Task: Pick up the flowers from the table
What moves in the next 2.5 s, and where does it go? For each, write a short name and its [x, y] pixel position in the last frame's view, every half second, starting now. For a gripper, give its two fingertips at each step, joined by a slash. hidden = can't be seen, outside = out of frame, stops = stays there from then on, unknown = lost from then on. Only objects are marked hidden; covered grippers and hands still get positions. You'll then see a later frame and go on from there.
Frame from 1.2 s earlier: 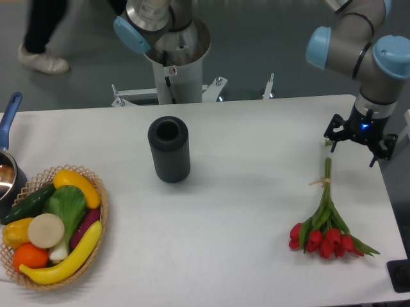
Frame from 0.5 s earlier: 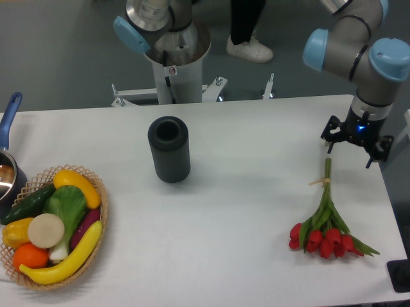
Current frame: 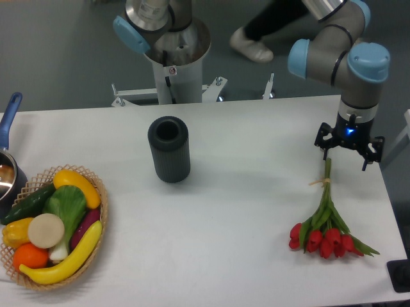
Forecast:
red tulip bouquet: [328, 221] [328, 221] [328, 221] [330, 219] [332, 216] [343, 207]
gripper: [363, 166]/[328, 157] [346, 182]/[312, 173] [340, 201]/[306, 190] [324, 204]/[315, 201] [329, 200]/[329, 200] [348, 188]/[348, 188]

